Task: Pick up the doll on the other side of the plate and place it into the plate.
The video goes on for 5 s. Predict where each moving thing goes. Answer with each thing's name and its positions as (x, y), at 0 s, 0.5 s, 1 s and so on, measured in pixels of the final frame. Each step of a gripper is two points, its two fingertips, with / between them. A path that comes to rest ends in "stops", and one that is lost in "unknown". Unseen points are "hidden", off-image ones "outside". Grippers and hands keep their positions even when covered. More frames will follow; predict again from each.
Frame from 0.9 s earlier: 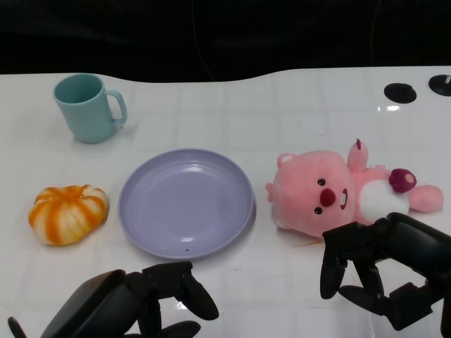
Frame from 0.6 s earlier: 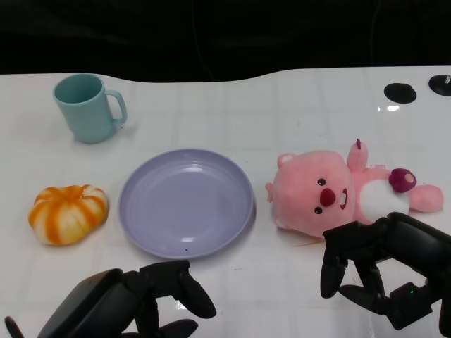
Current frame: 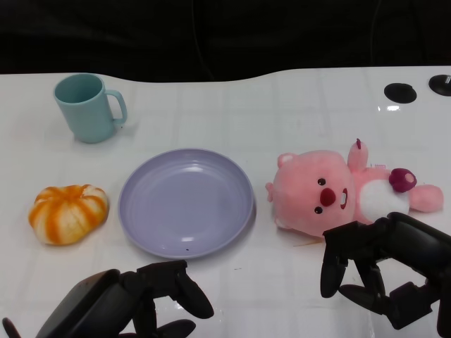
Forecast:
pink plush doll: (345, 195) (345, 195) (345, 195) (345, 195) (345, 195) (345, 195) (346, 195) (345, 189) (344, 180) (341, 170) (337, 168)
left gripper: (195, 323)/(212, 315) (195, 325)/(213, 317) (192, 326)/(209, 319) (194, 329)/(211, 322) (194, 329)/(211, 323) (193, 327)/(210, 321) (191, 326)/(208, 319) (192, 328)/(209, 321) (193, 332)/(210, 324) (190, 337)/(209, 332) (188, 337)/(208, 335)
right gripper: (339, 288)/(326, 296) (339, 278)/(319, 280) (347, 239)/(326, 185) (357, 240)/(349, 161) (361, 236)/(358, 149) (359, 229)/(358, 146) (361, 222)/(359, 160) (358, 214)/(353, 162) (356, 200)/(351, 155) (352, 184)/(347, 148) (349, 186)/(341, 146)

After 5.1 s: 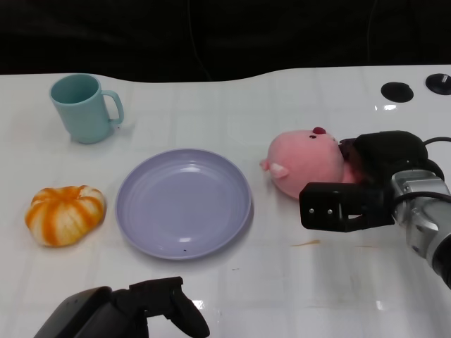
pink plush doll: (336, 168) (334, 172) (336, 174) (338, 159) (288, 144) (226, 151) (195, 160) (193, 180) (193, 189) stops
left gripper: (188, 337)/(207, 336) (186, 337)/(204, 337) (185, 337)/(204, 337) (186, 337)/(205, 337) (191, 337)/(211, 334) (195, 337)/(216, 335) (198, 337)/(219, 334) (201, 337)/(221, 331) (203, 337)/(223, 330) (206, 337)/(225, 330) (202, 337)/(221, 331)
right gripper: (349, 187)/(340, 146) (346, 188)/(339, 149) (350, 188)/(346, 153) (350, 172)/(349, 140) (302, 153)/(295, 120) (243, 154)/(238, 125) (213, 162)/(205, 129) (213, 161)/(193, 118) (238, 179)/(213, 134) (278, 208)/(254, 170) (309, 231)/(289, 210)

